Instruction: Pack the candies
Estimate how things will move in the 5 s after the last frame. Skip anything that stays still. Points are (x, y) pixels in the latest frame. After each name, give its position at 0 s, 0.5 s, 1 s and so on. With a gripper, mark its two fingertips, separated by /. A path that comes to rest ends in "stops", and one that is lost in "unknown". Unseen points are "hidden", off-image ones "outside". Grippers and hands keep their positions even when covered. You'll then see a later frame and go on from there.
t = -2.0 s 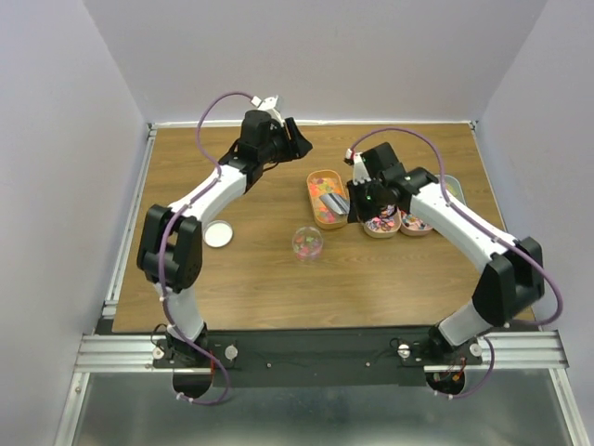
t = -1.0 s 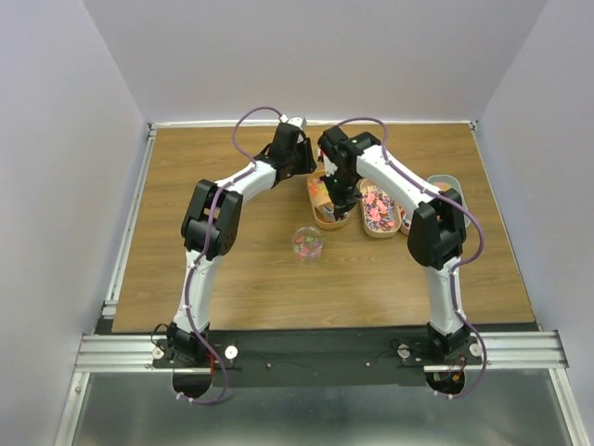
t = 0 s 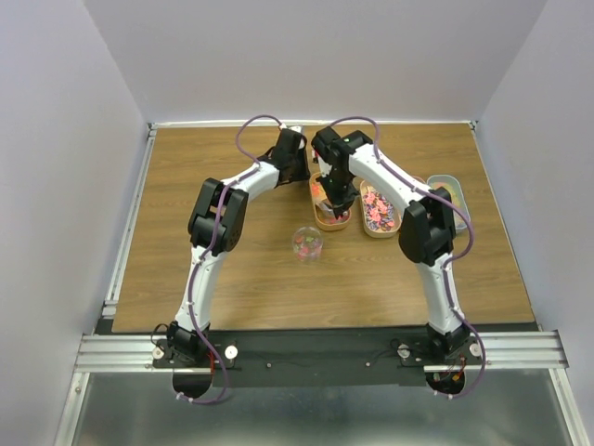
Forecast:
metal scoop: (329, 208) (328, 200) (329, 193) (331, 193) (332, 186) (334, 174) (331, 205) (326, 246) (318, 252) stops
robot's left gripper: (306, 176)/(309, 176) (311, 179)/(314, 179) (312, 184)/(315, 184) (313, 191)/(316, 191) (313, 193)/(316, 192) (293, 162)/(305, 160) (247, 164)/(268, 160) (202, 192)/(229, 184) (195, 196)/(223, 186) stops
robot's right gripper: (338, 217)/(338, 217) (340, 217)/(340, 217) (338, 211)/(338, 211) (337, 212)/(337, 212) (339, 209)/(339, 209) (344, 197)/(344, 197) (348, 234)/(348, 234) (345, 265)/(345, 265) (338, 273)/(338, 273) (330, 269)/(330, 269) (332, 271)/(332, 271)

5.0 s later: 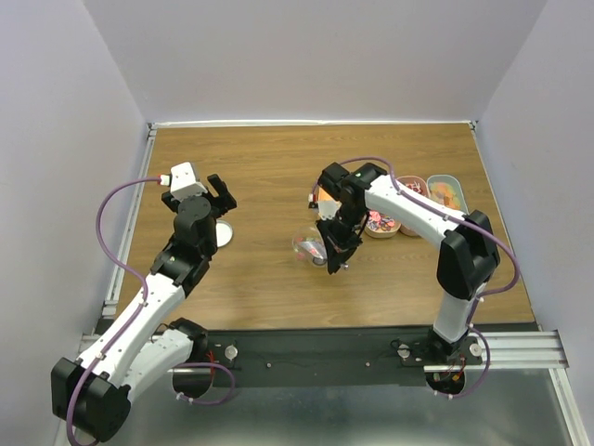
metal scoop: (316, 252) (321, 253) (318, 252) (315, 253) (321, 245) (340, 211) (353, 202) (361, 210) (373, 215) (377, 210) (377, 203)
robot's left gripper: (193, 192)/(221, 182) (192, 191)/(220, 181) (191, 191)/(220, 181) (191, 190)/(219, 180) (191, 190)/(219, 180) (205, 189)/(233, 182) (236, 177)/(262, 174) (253, 181)/(279, 178) (256, 186)/(281, 187) (268, 180)/(292, 183) (309, 193)/(328, 196)
robot's right gripper: (332, 271)/(332, 271) (335, 276)/(335, 276) (330, 268)/(330, 268) (329, 271)/(329, 271) (333, 267)/(333, 267) (355, 232)/(355, 232) (368, 226)/(368, 226) (375, 235)/(375, 235) (384, 243)/(384, 243) (389, 236)/(389, 236) (388, 228)/(388, 228)

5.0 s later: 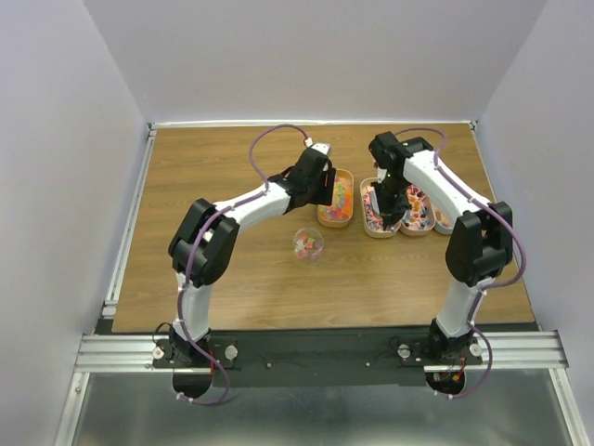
orange candy tray: (335, 198) (335, 198) (331, 201) (342, 215) stops
metal scoop: (377, 203) (377, 207) (377, 208) (376, 208) (373, 209) (361, 211) (339, 215) (332, 221) (336, 223) stops
robot's left gripper: (309, 193)/(328, 196) (311, 195)/(323, 197) (315, 207)/(315, 207) (324, 221)/(324, 221) (319, 218)/(328, 217) (315, 187)/(327, 185) (313, 186)/(319, 186) (319, 182)/(326, 181) stops
robot's right gripper: (388, 228)/(388, 228) (388, 232)/(388, 232) (388, 233)/(388, 233) (387, 234)/(387, 234) (385, 235)/(385, 235) (376, 235)/(376, 235) (349, 236)/(349, 236) (340, 243)/(340, 243) (343, 244)/(343, 244) stops

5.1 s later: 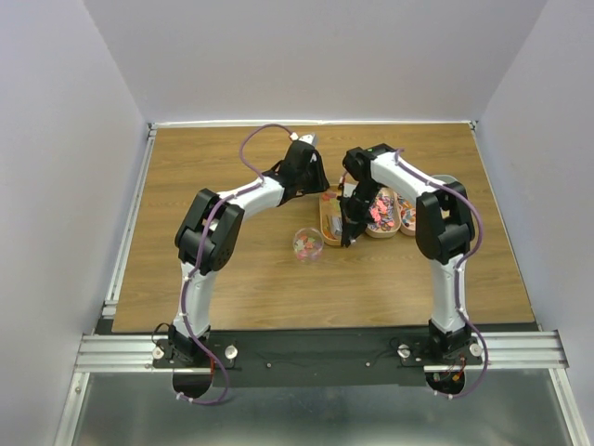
orange candy tray: (337, 215) (337, 215) (338, 214) (341, 211) (345, 209) stops
metal scoop: (338, 227) (341, 219) (341, 211) (343, 203) (345, 200) (349, 198) (354, 192) (354, 187) (332, 210) (322, 218) (319, 234)
robot's left gripper: (320, 186)/(328, 185) (320, 188)/(328, 187) (320, 191)/(327, 191) (323, 196)/(329, 196) (324, 198)/(330, 198) (323, 195)/(332, 195) (322, 182)/(334, 181) (276, 165)/(292, 162) (231, 188)/(256, 183) (240, 183)/(264, 182) (228, 180)/(253, 178)
robot's right gripper: (344, 246)/(344, 246) (347, 239)/(347, 239) (346, 233)/(346, 233) (347, 225)/(347, 225) (352, 223)/(352, 223) (357, 222)/(357, 222) (360, 220)/(360, 220) (364, 216)/(364, 216) (349, 239)/(349, 239) (341, 246)/(341, 246) (340, 262)/(340, 262)

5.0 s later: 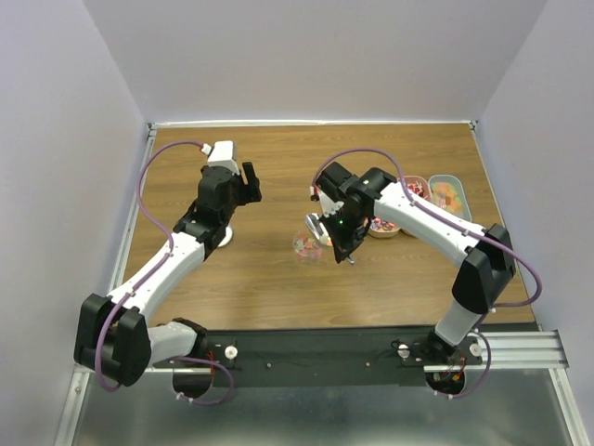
metal scoop: (319, 232) (312, 251) (309, 257) (310, 254) (312, 254) (315, 254) (316, 251) (315, 252) (315, 252) (317, 249) (321, 244)
robot's left gripper: (232, 181)/(257, 179) (218, 182)/(243, 178) stops
robot's right gripper: (340, 260)/(340, 260) (331, 278)/(331, 278) (326, 282)/(326, 282) (323, 277)/(323, 277) (327, 274)/(327, 274) (327, 278)/(327, 278) (327, 271)/(327, 271) (326, 272)/(326, 272) (325, 272)/(325, 272) (324, 272)/(324, 272) (330, 269)/(330, 269)

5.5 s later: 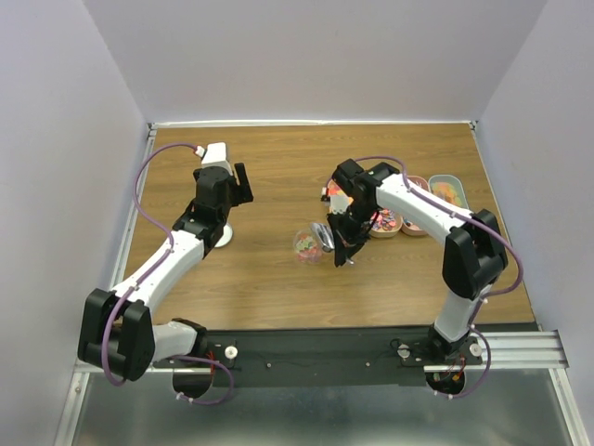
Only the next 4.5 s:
metal scoop: (326, 240) (328, 226) (332, 212) (335, 202) (334, 201) (333, 199) (334, 198) (337, 196) (338, 198) (340, 201)
robot's left gripper: (221, 184)/(245, 181) (227, 184)/(251, 181) (258, 166)/(280, 166) (314, 179)/(332, 182) (320, 178)/(331, 179) (325, 182)/(327, 182) (323, 183)/(323, 183) (325, 186)/(325, 186) (325, 191)/(325, 191) (326, 192)/(326, 192)
robot's right gripper: (338, 264)/(338, 264) (342, 248)/(342, 248) (351, 232)/(351, 232) (345, 227)/(345, 227) (345, 227)/(345, 227) (345, 227)/(345, 227) (350, 220)/(354, 217) (346, 220)/(362, 211) (352, 214)/(358, 210) (352, 218)/(357, 215)

